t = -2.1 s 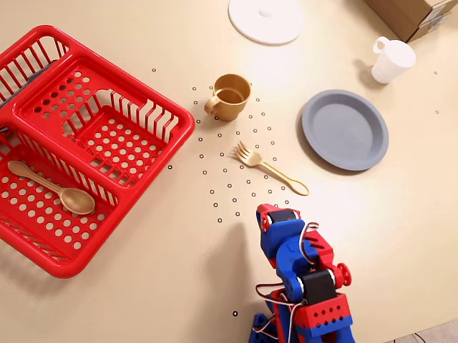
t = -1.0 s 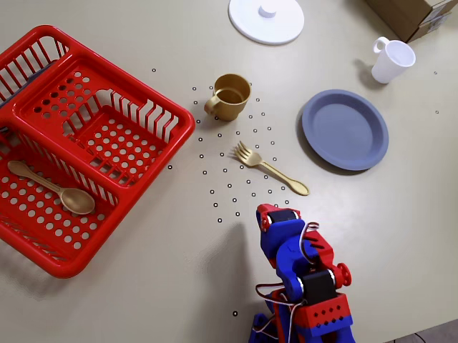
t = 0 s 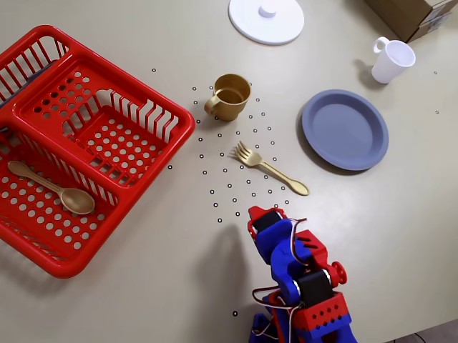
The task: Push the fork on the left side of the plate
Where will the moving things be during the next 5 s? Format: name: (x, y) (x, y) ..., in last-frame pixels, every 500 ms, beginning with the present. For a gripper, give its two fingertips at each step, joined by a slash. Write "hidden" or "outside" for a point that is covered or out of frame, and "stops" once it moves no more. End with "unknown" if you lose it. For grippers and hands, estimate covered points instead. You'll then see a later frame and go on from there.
gold fork: (270, 169) (270, 169) (270, 169) (270, 169) (270, 169) (271, 168) (273, 166) (279, 158) (280, 159) hidden hidden
red and blue gripper: (252, 209)/(257, 212) (258, 202)/(263, 204) (258, 199)/(263, 200) (260, 202)/(266, 202) (259, 188)/(264, 188) (263, 179)/(268, 179) (268, 168)/(273, 169) (274, 160)/(279, 162) (270, 161)/(275, 163) (256, 154)/(261, 156) (255, 144)/(260, 146)

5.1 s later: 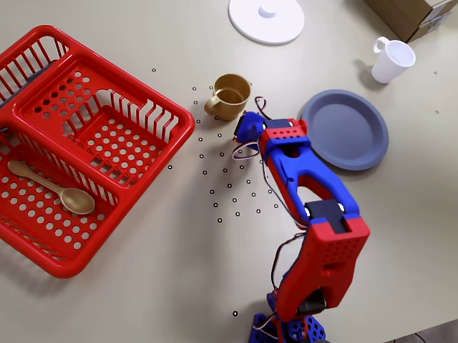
red and blue gripper: (255, 141)/(260, 144) (259, 139)/(264, 142) (263, 137)/(268, 139) (265, 135)/(270, 137) (267, 133)/(272, 135) (269, 131)/(275, 133) (277, 127)/(282, 129) (285, 125)/(290, 128) (268, 115)/(273, 118) (282, 135)/(286, 138) (285, 183)/(289, 186)

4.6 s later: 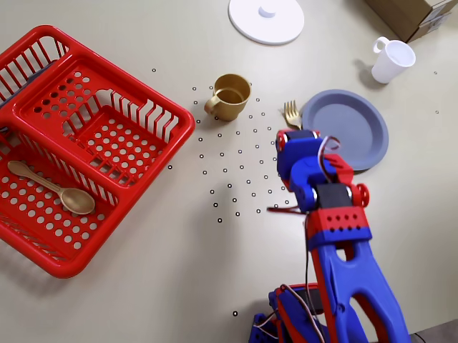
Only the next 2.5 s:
red and blue gripper: (286, 141)/(290, 144) (285, 193)/(289, 197) (285, 204)/(290, 207) stops

